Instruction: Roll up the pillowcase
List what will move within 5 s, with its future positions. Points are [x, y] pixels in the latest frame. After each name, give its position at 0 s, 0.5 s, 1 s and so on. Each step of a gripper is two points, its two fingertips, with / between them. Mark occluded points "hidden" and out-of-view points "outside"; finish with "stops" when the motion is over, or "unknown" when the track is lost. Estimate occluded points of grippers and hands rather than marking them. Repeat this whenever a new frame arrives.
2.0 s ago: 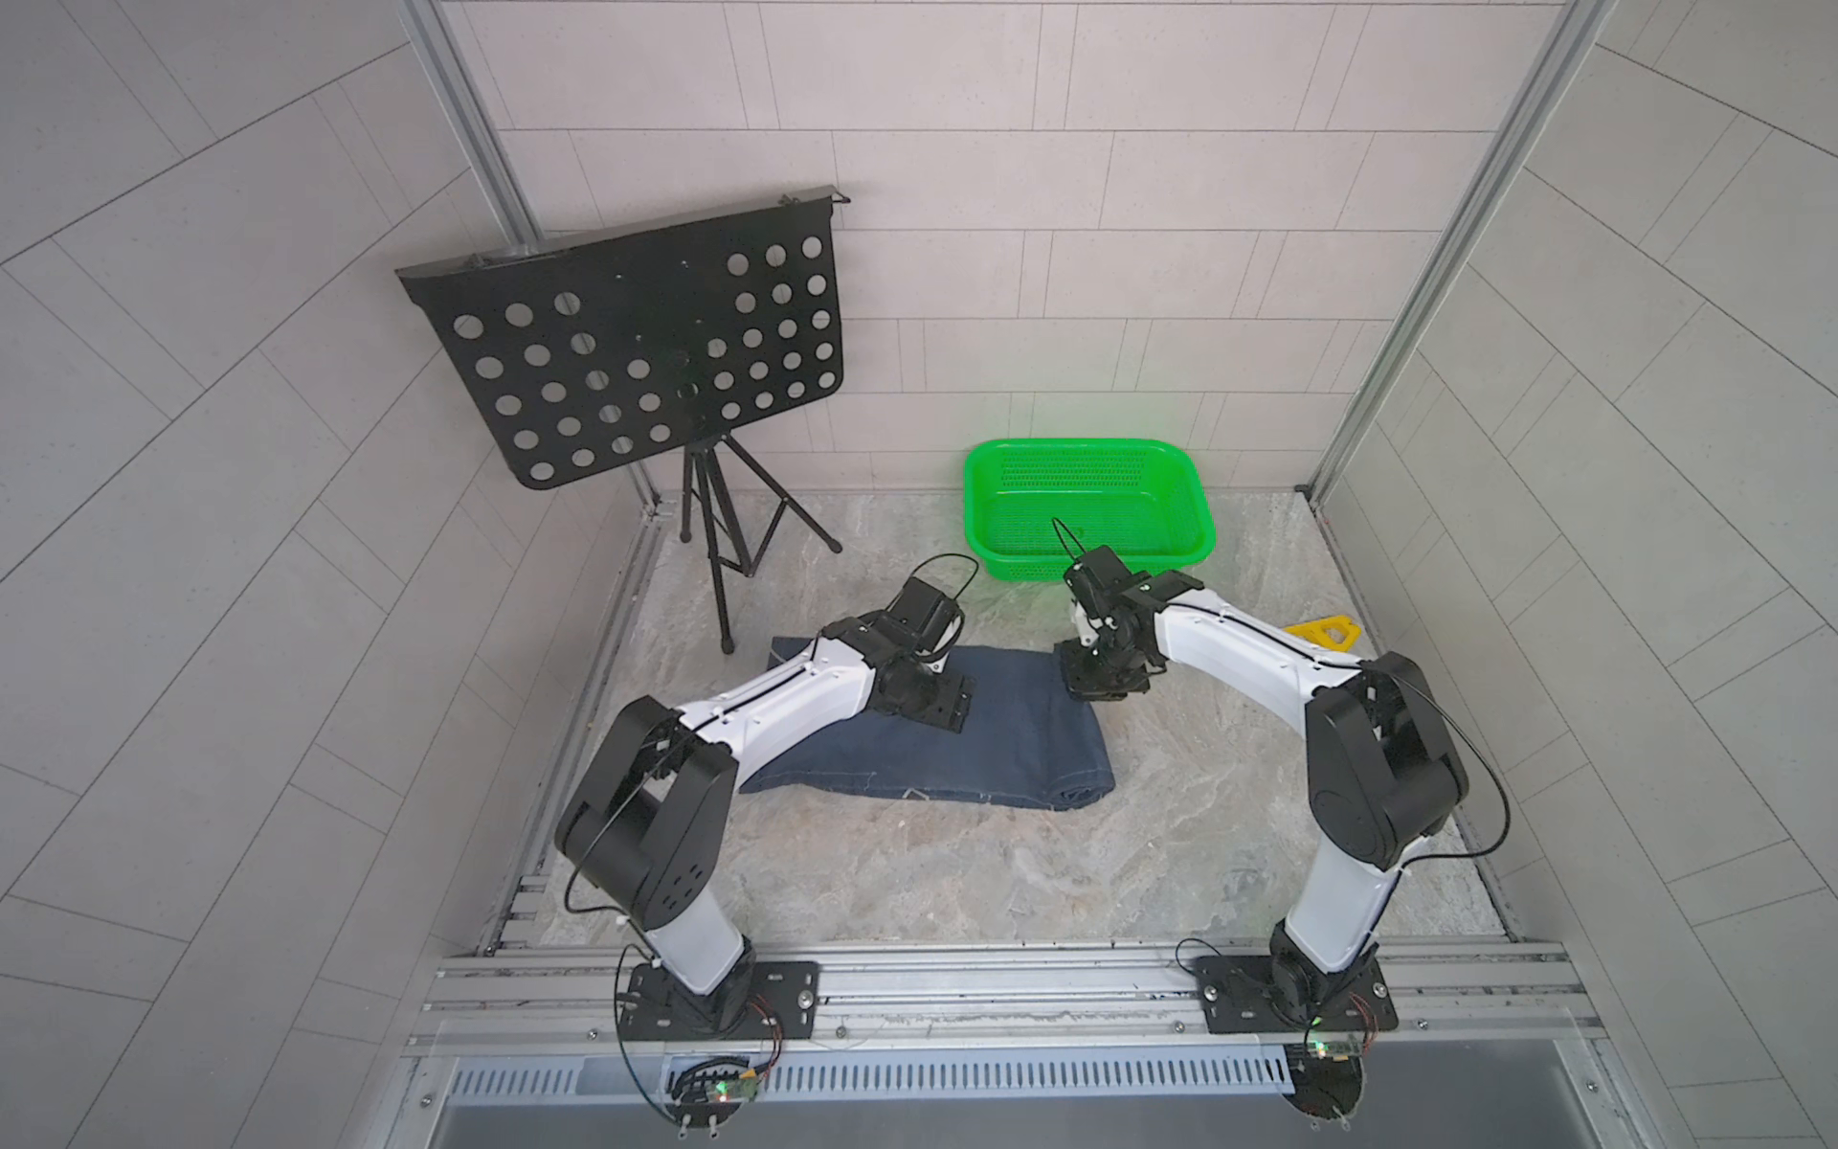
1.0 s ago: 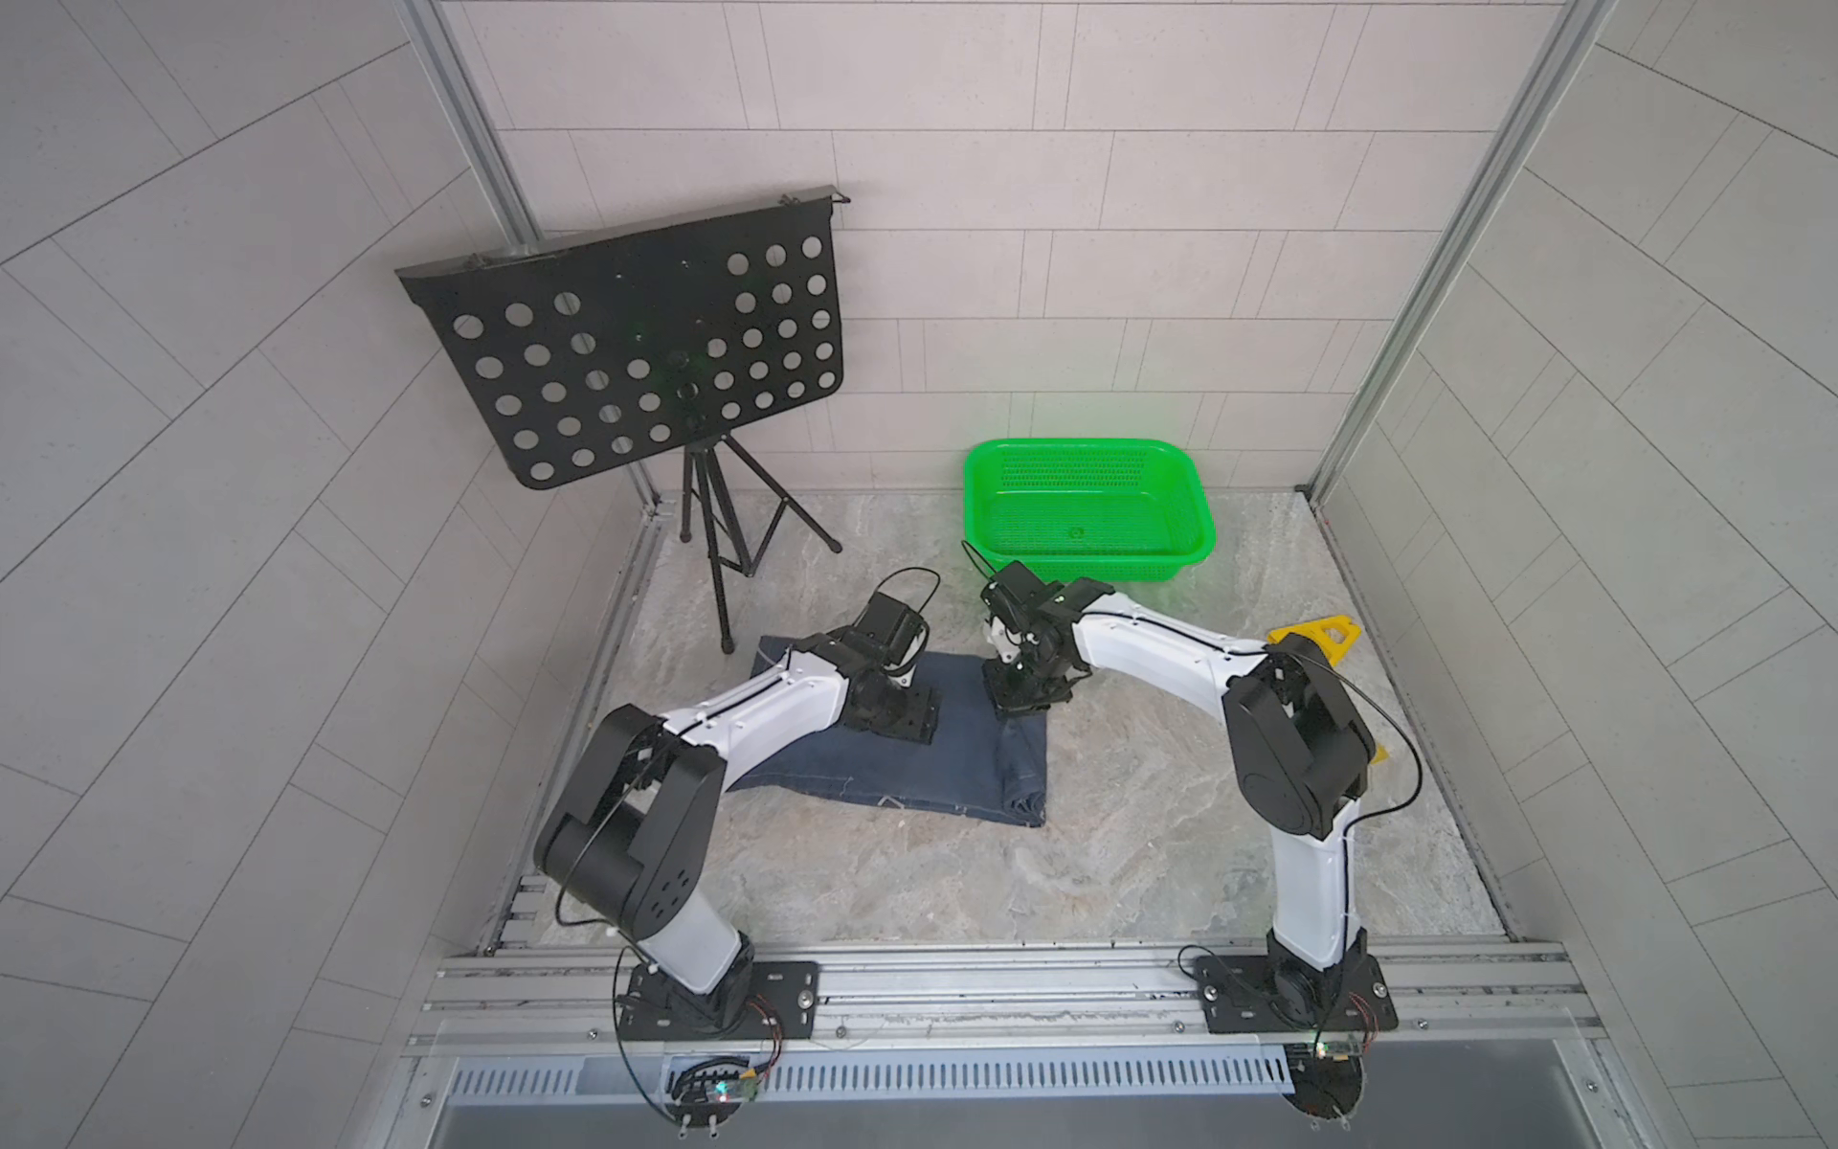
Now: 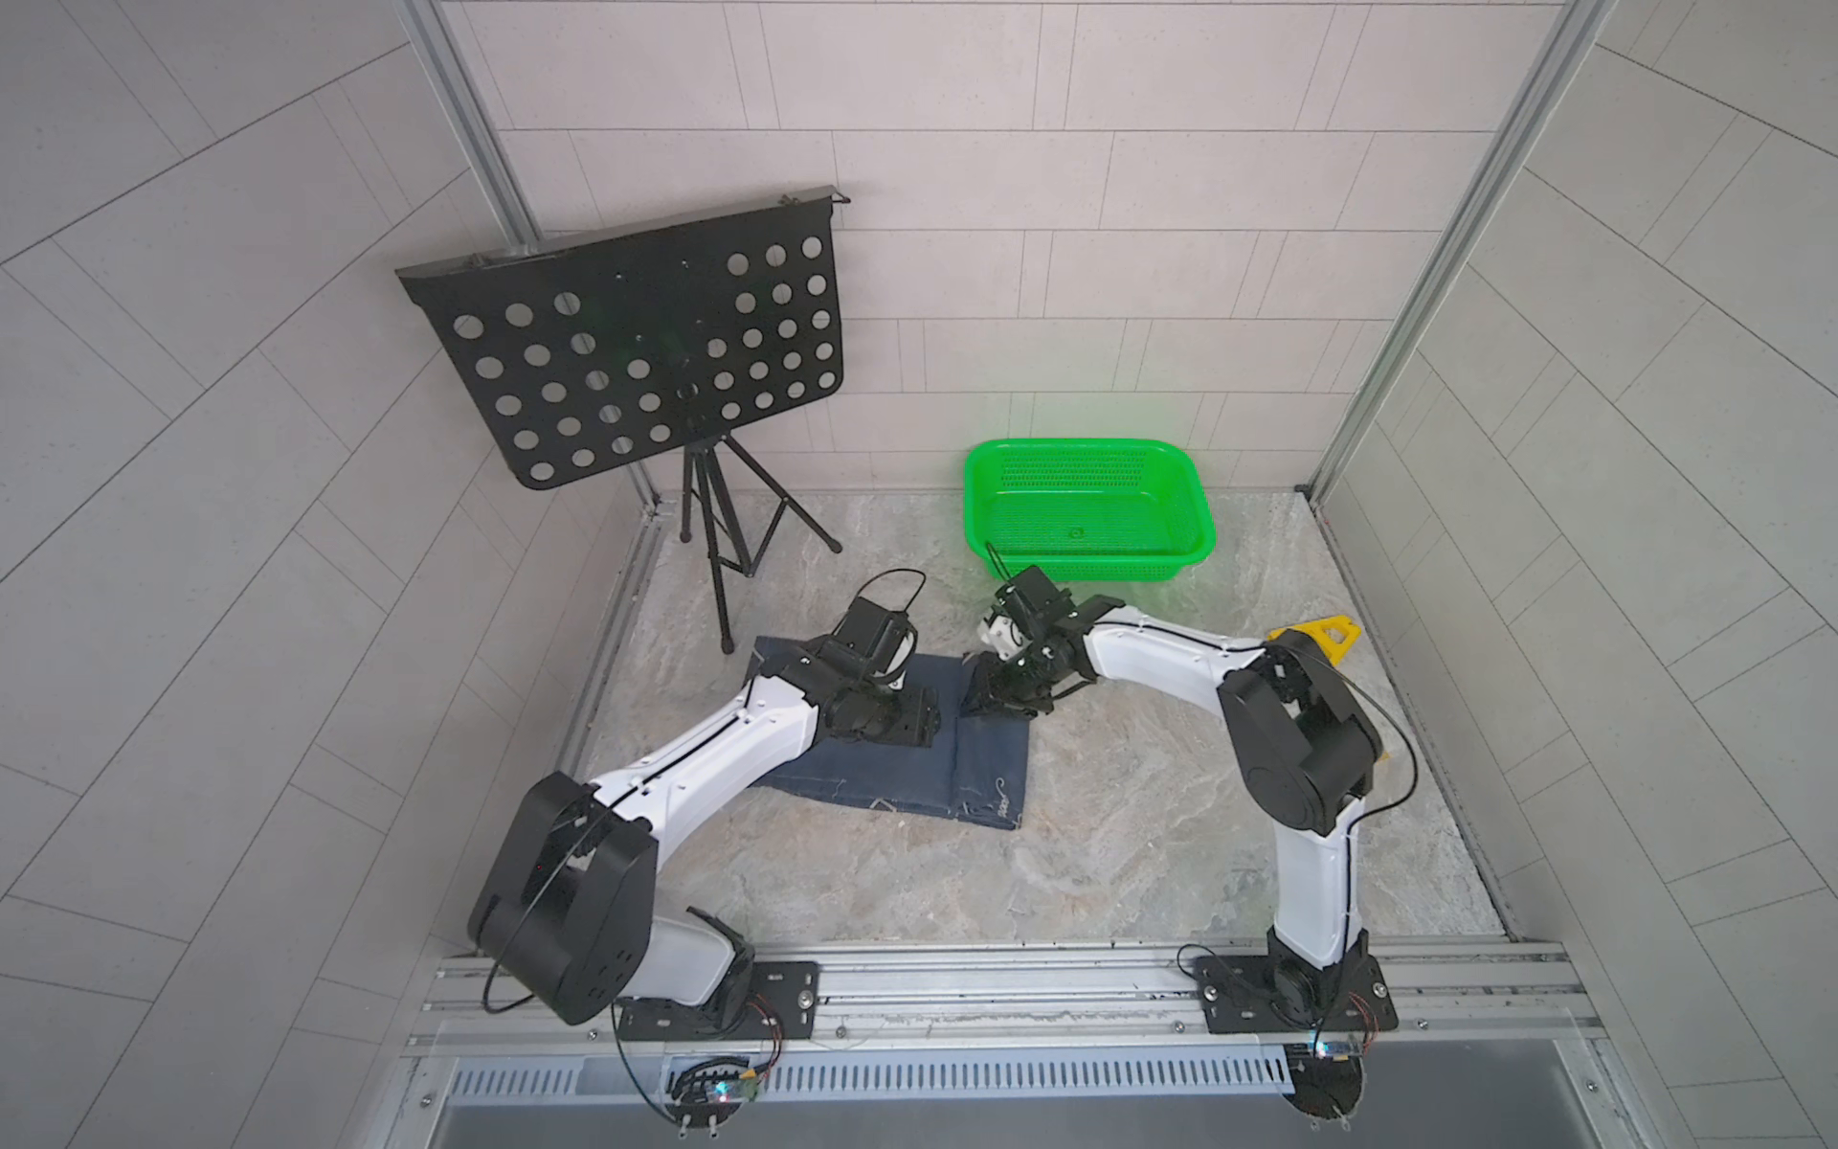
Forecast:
dark blue pillowcase: [882, 732] [882, 732] [882, 732] [882, 732] [882, 732] [882, 732] [882, 732] [886, 732] [952, 732] [1013, 744] [995, 744]
left gripper: [925, 741]/[933, 718] [965, 787]/[976, 761] [962, 803]/[977, 777] [956, 819]/[974, 793] [962, 773]/[976, 747] [962, 747]/[976, 727] [954, 759]/[968, 739] [955, 760]/[969, 740] [974, 746]/[985, 723] [975, 744]/[987, 721] [958, 740]/[967, 717]
right gripper: [965, 698]/[976, 712] [997, 646]/[1014, 661] [992, 648]/[1009, 665] [988, 646]/[1005, 661] [1034, 658]/[1045, 678] [1017, 721]/[1028, 738] [1003, 714]/[1014, 730] [1013, 723]/[1022, 729] [1082, 711]/[1091, 717] [1131, 704]/[1140, 713] [1080, 710]/[1089, 717]

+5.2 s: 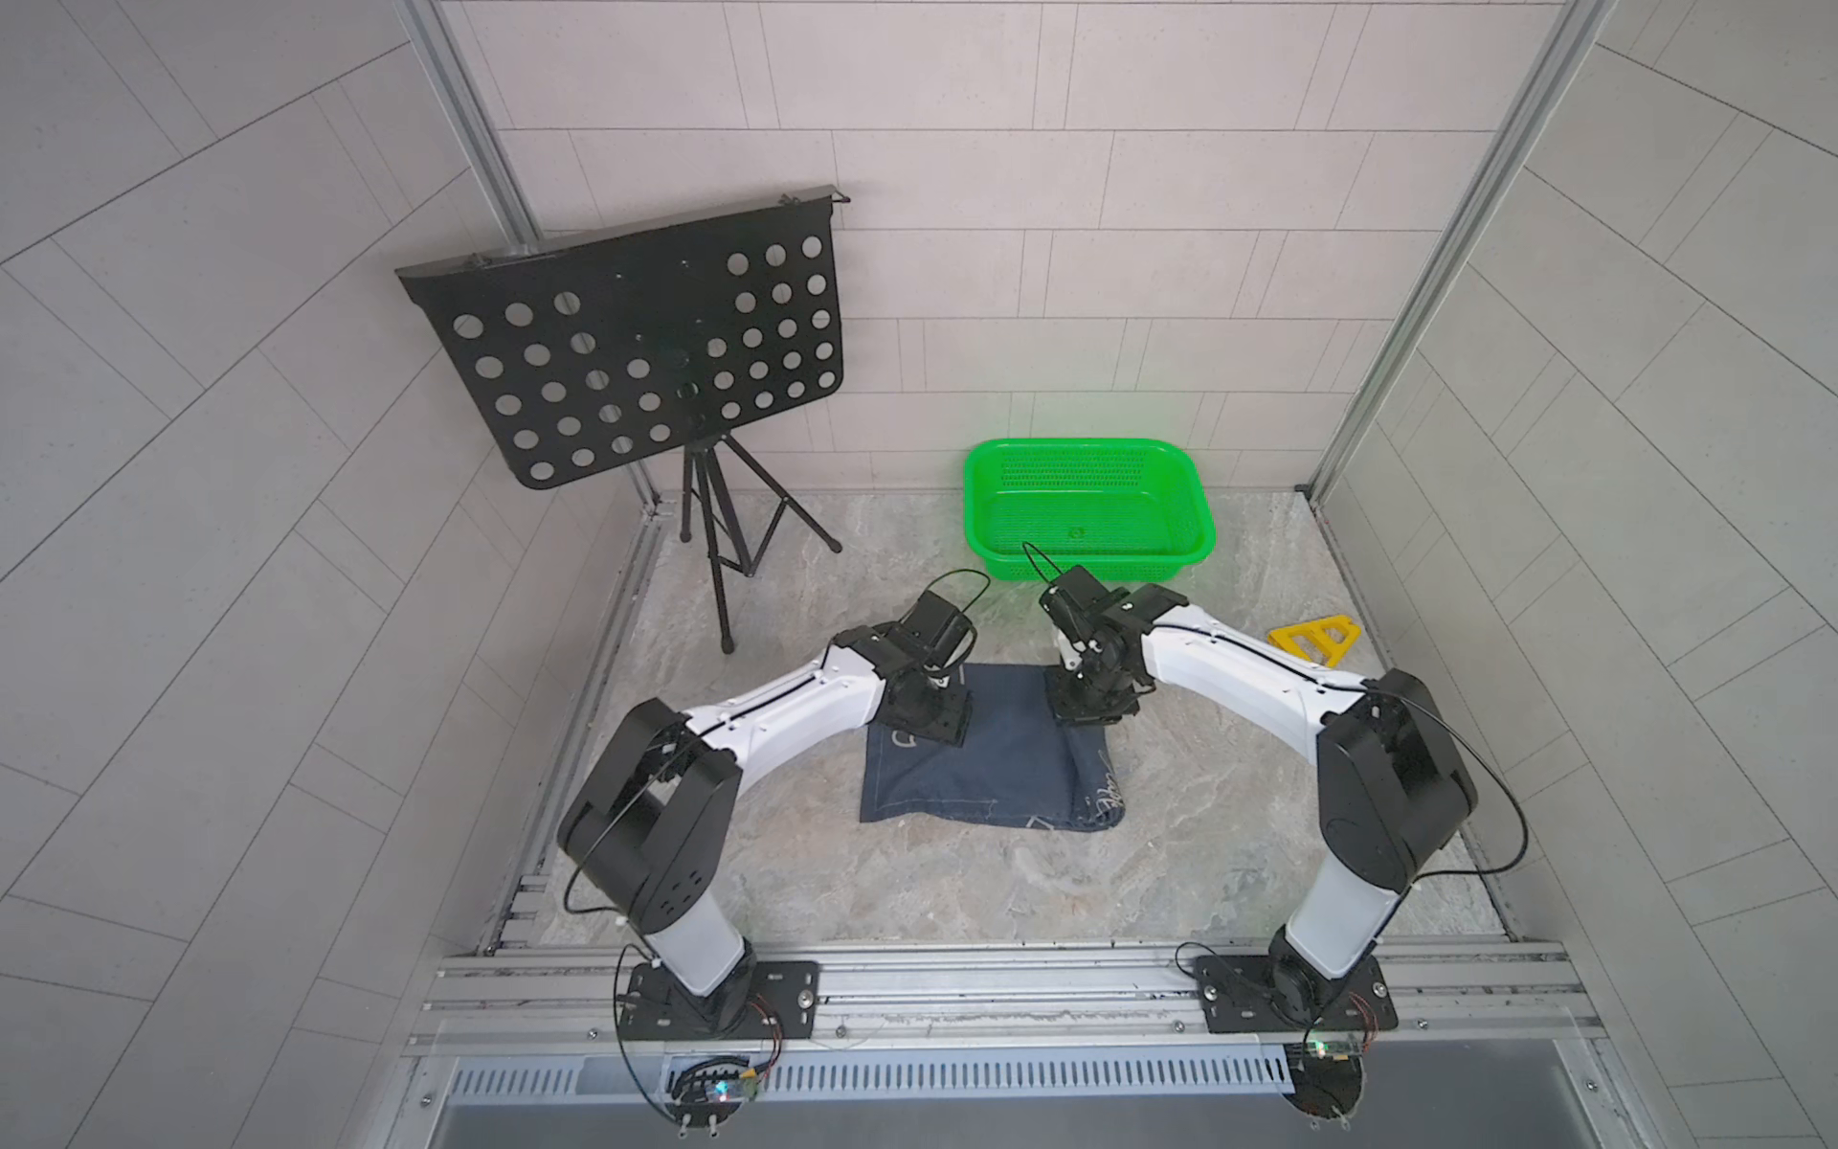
left gripper: [951, 738]/[959, 715] [946, 743]/[954, 718] [974, 756]/[987, 730] [1019, 782]/[1035, 756] [1048, 803]/[1067, 777] [1037, 813]/[1057, 791] [1024, 818]/[1044, 798] [1012, 808]/[1032, 786] [1000, 786]/[1018, 763] [993, 767]/[1009, 745] [993, 762]/[1009, 742]
right gripper: [1060, 712]/[1068, 718] [1024, 728]/[1035, 733] [1045, 682]/[1062, 698] [1055, 659]/[1073, 683] [1047, 661]/[1064, 685] [1039, 665]/[1056, 687] [1039, 665]/[1056, 685] [1064, 679]/[1077, 702] [1081, 705]/[1091, 734] [1066, 720]/[1077, 751] [1061, 712]/[1070, 732]

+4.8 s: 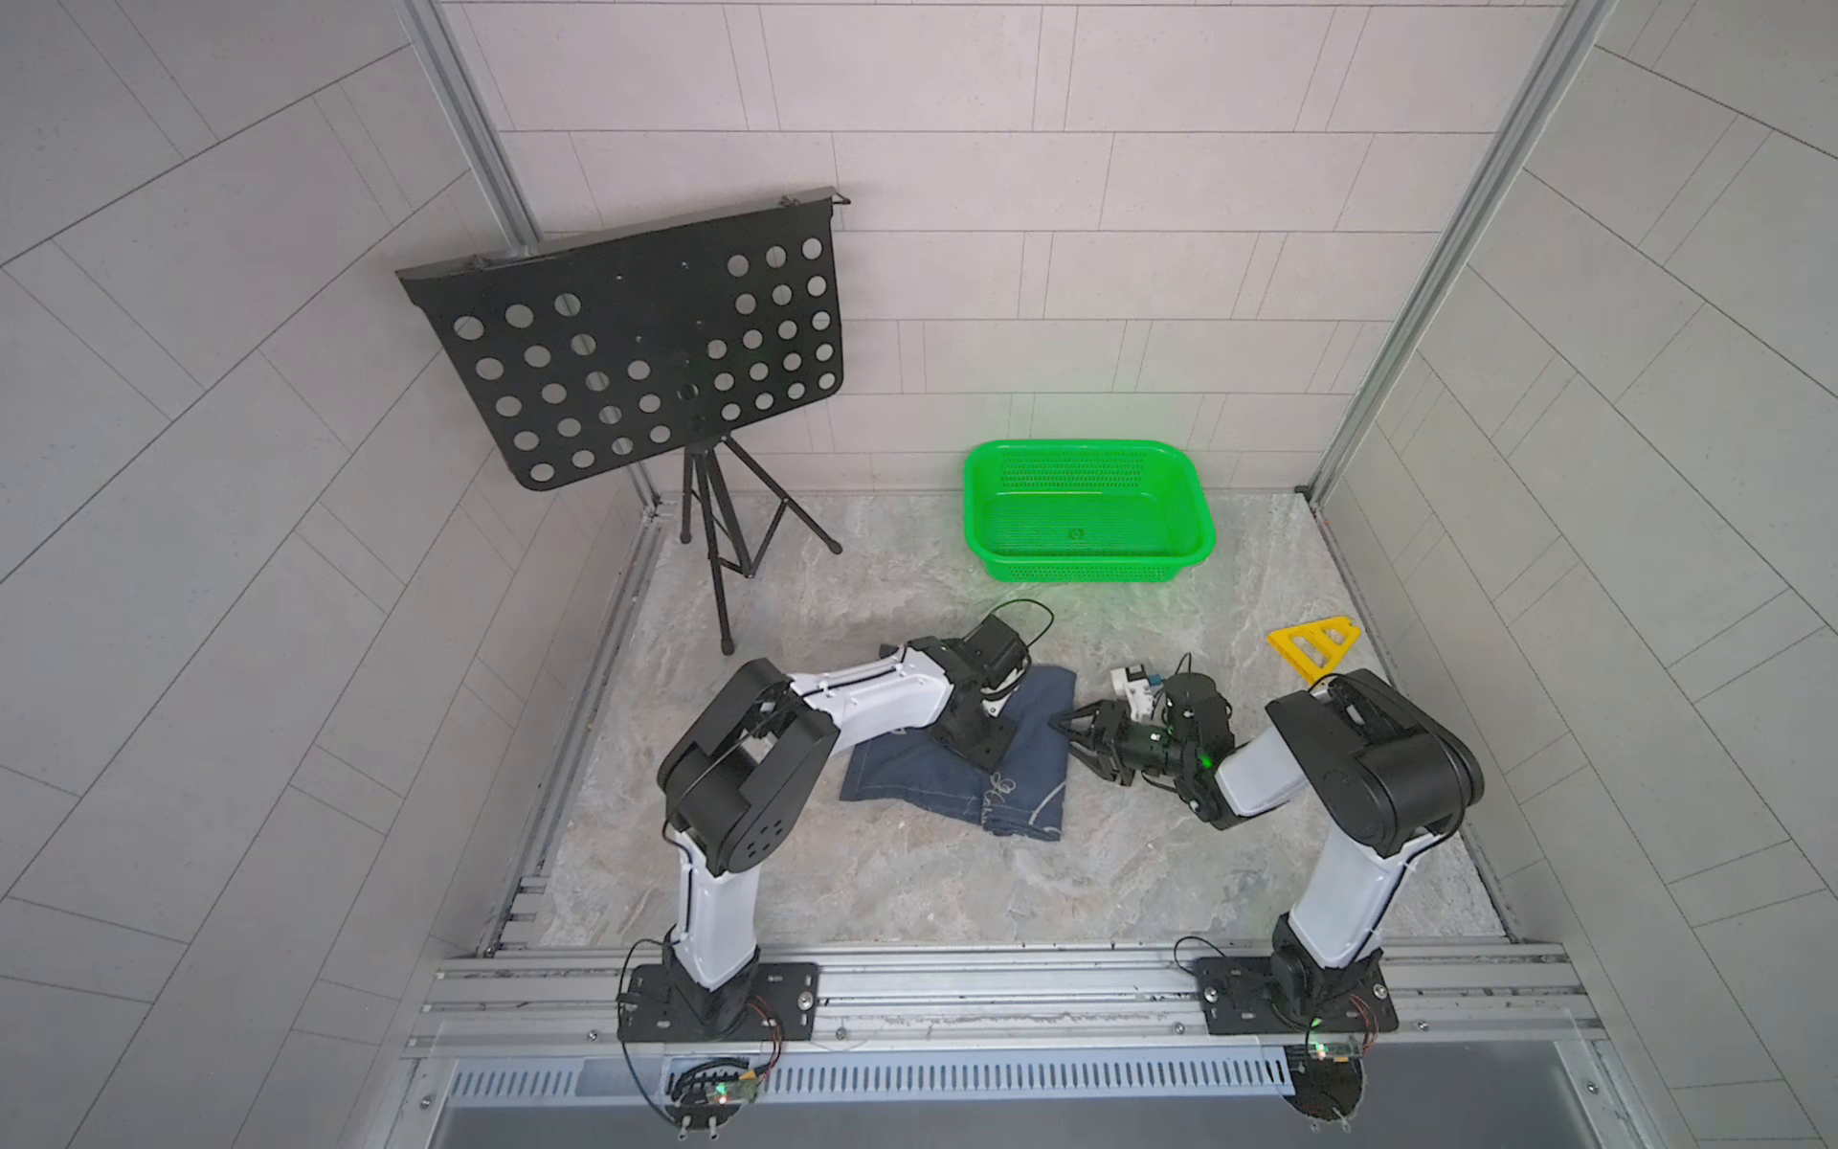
dark blue pillowcase: [965, 744] [989, 734] [1048, 738] [1059, 738] [1042, 740] [1035, 726] [1023, 708] [1015, 696] [1008, 702] stops
right gripper: [1054, 715]/[1065, 741] [1071, 708]/[1077, 720] [1127, 705]/[1136, 713] [1117, 694]/[1126, 703] [1075, 683]/[1084, 691] [1051, 666]/[1060, 674] [1039, 649]/[1047, 658] [1035, 643]/[1043, 652] [1023, 656]/[1032, 665] [1012, 641]/[1026, 658] [1021, 604]/[1038, 624]

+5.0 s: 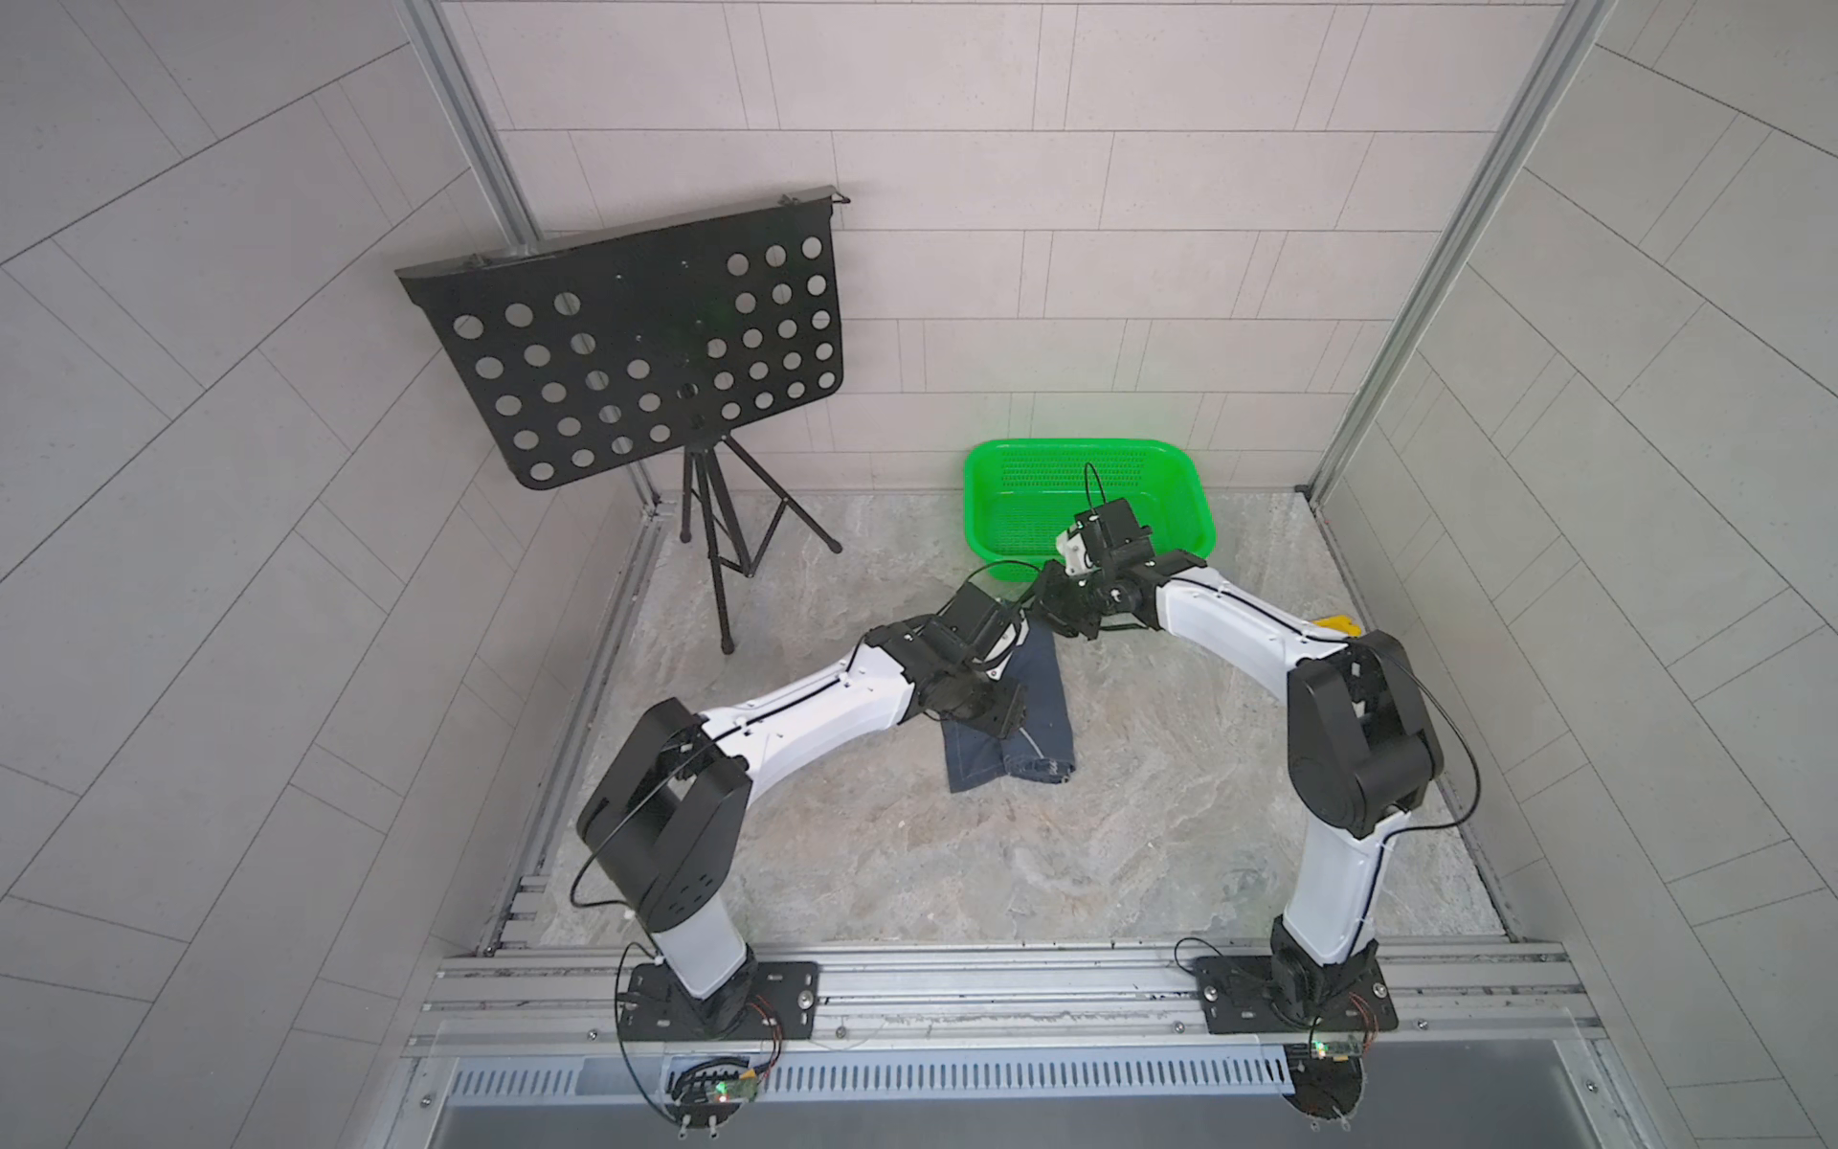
dark blue pillowcase: [1002, 704] [1002, 704] [1000, 704] [1002, 706] [1002, 707] [1000, 707] [1005, 708] [1048, 710] [1068, 718] [1052, 730] [1033, 732]
left gripper: [999, 735]/[1014, 712] [1011, 770]/[1028, 747] [1003, 783]/[1021, 762] [1012, 757]/[1029, 732] [1004, 708]/[1018, 687] [998, 707]/[1013, 689] [997, 713]/[1011, 694] [981, 709]/[996, 684] [957, 708]/[971, 679] [933, 711]/[944, 682] [923, 708]/[928, 676]
right gripper: [1022, 603]/[1040, 623] [999, 620]/[1017, 638] [997, 600]/[1017, 617] [1071, 625]/[1094, 650] [1063, 674]/[1088, 705] [1042, 681]/[1066, 712] [1036, 686]/[1051, 703] [1069, 691]/[1079, 700] [1072, 701]/[1080, 707] [1034, 716]/[1042, 722] [1007, 735]/[1019, 743]

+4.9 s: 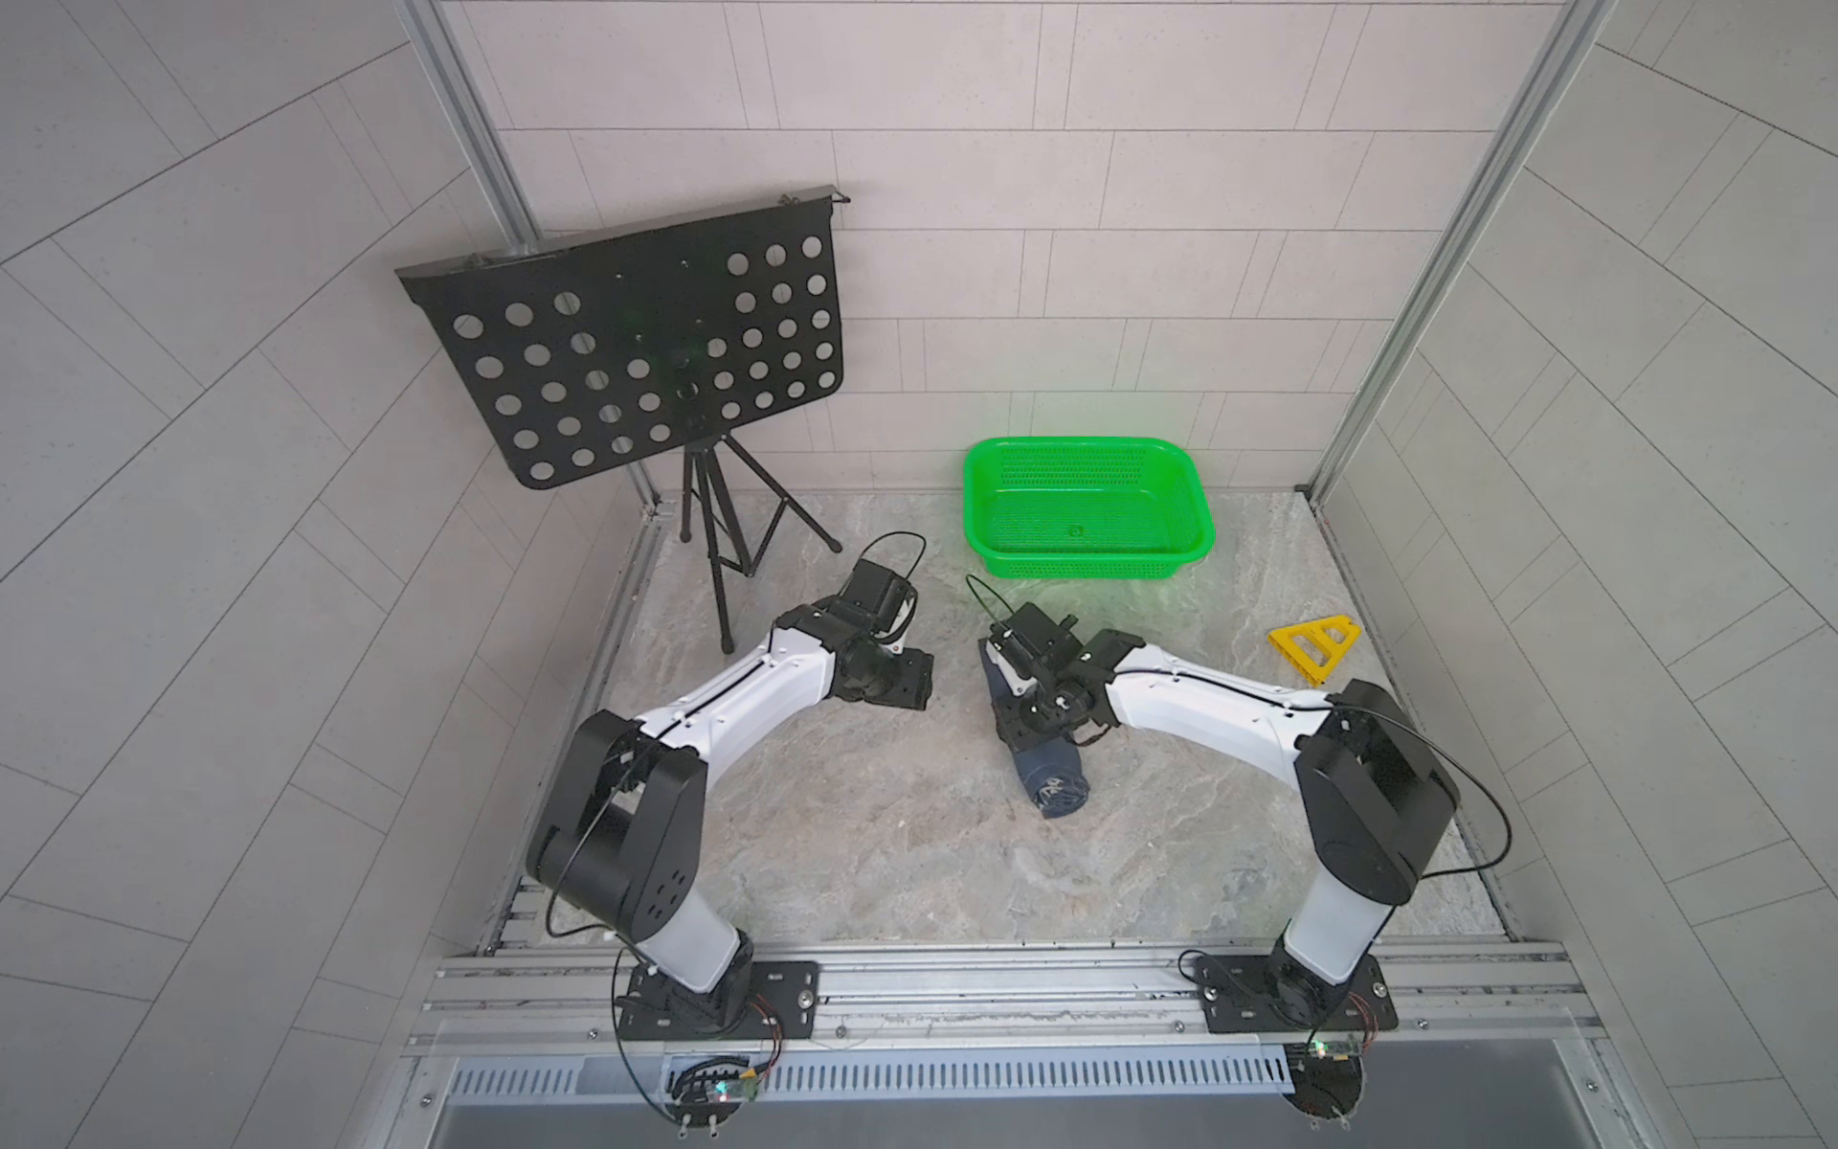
dark blue pillowcase: [1034, 730] [1030, 738] [1029, 736] [1033, 737] [1038, 738] [1040, 738] [1040, 738] [1034, 740] [1030, 737] [1040, 709] [1080, 566]
left gripper: [922, 707]/[928, 675] [939, 700]/[945, 670] [982, 672]/[990, 645] [999, 677]/[1011, 653] [1009, 690]/[1025, 669] [1004, 690]/[1021, 670] [1000, 687]/[1017, 667] [998, 685]/[1015, 665] [998, 680]/[1015, 659] [1009, 654]/[1024, 627] [968, 560]/[976, 523]
right gripper: [1011, 732]/[1020, 738] [1014, 745]/[1030, 761] [1059, 756]/[1069, 778] [1078, 759]/[1086, 782] [1089, 761]/[1098, 784] [1096, 747]/[1107, 775] [1090, 716]/[1102, 741] [1061, 708]/[1074, 726] [1033, 703]/[1046, 714] [1046, 677]/[1055, 686] [1094, 549]/[1103, 557]

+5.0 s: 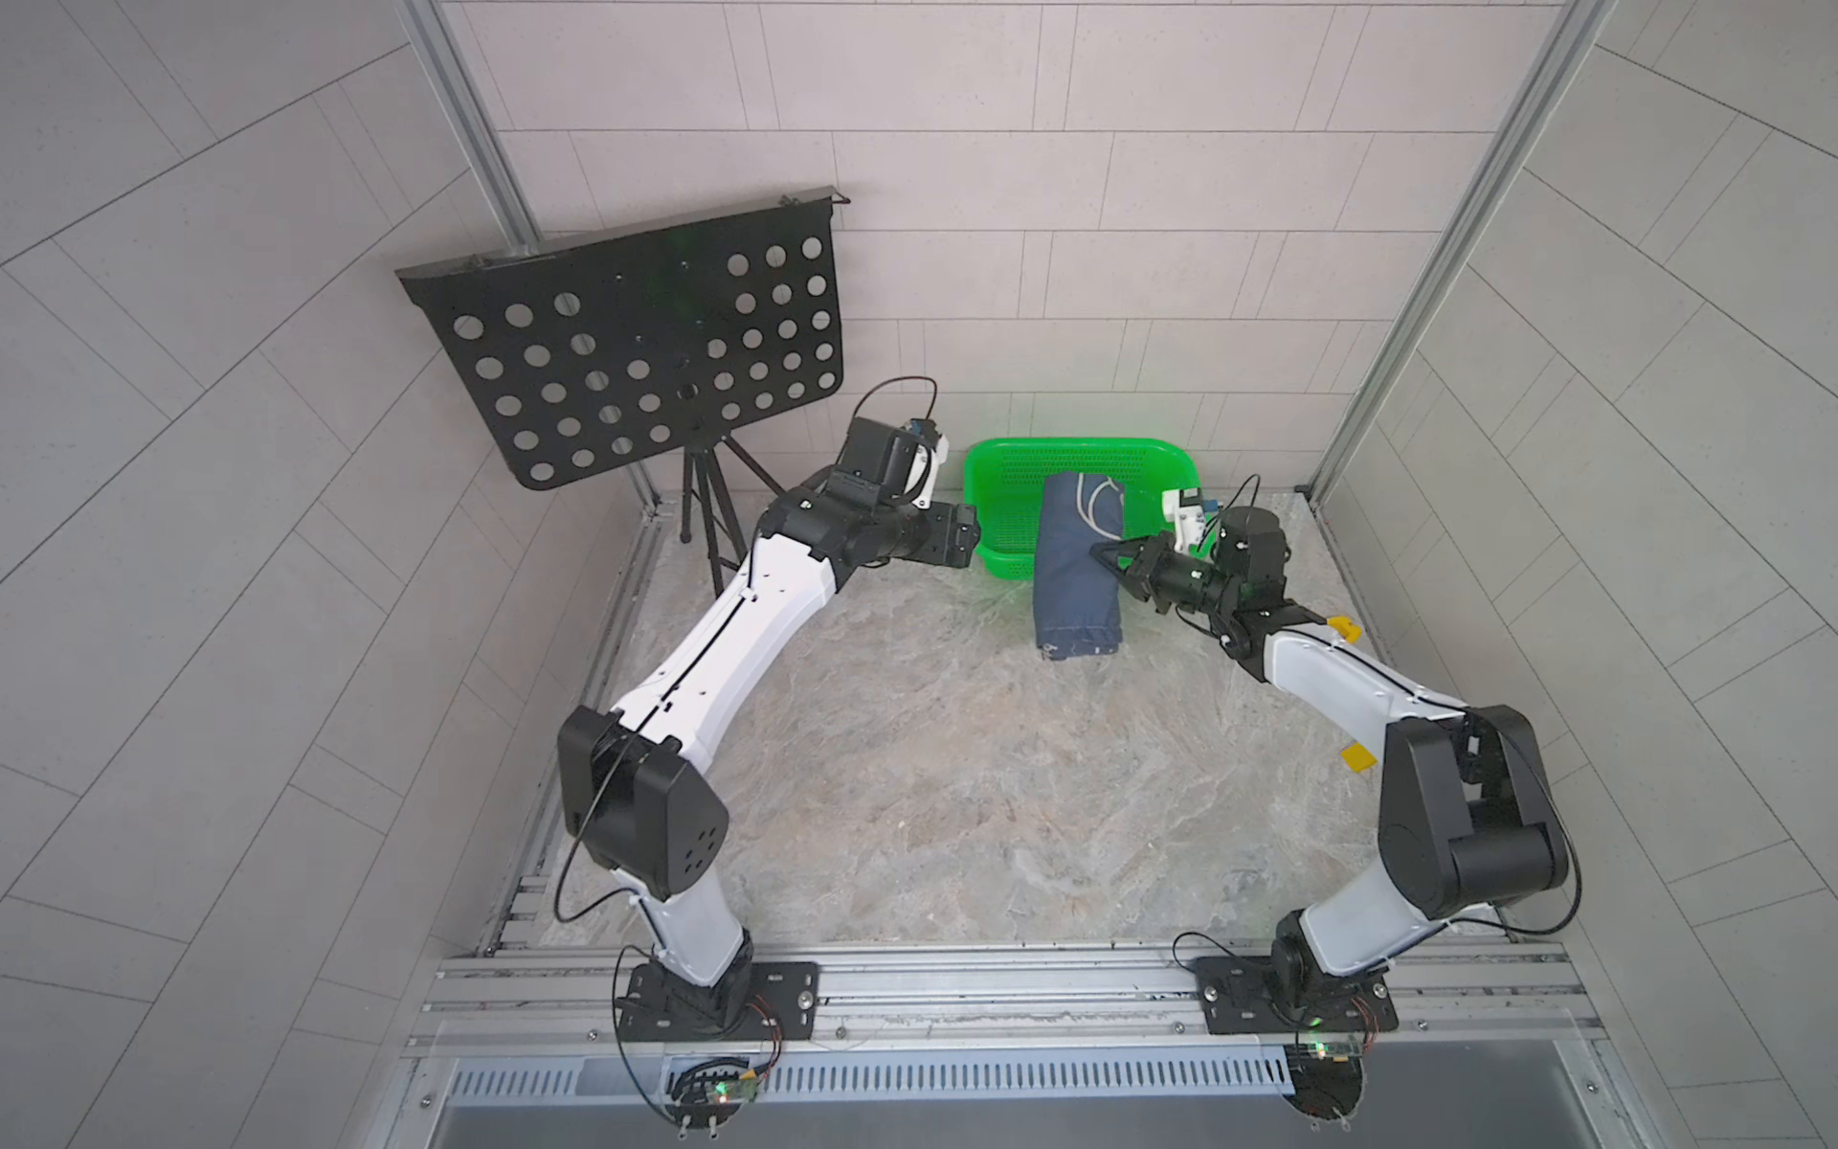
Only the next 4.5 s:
dark blue pillowcase: [1080, 566] [1094, 465] [1106, 480] [1094, 489] [1088, 491] [1088, 497] stops
left gripper: [968, 560]/[976, 523] [928, 597]/[930, 563] [928, 606]/[930, 572] [923, 615]/[926, 581] [919, 618]/[922, 583] [916, 623]/[919, 589] stops
right gripper: [1094, 549]/[1103, 557] [1111, 454]/[1120, 465] [1120, 471]/[1131, 477] [1106, 485]/[1118, 490] [1094, 488]/[1106, 494] [1088, 491]/[1106, 497] [1091, 485]/[1114, 491] [1094, 434]/[1114, 457] [1108, 483]/[1126, 503] [1108, 498]/[1126, 518]

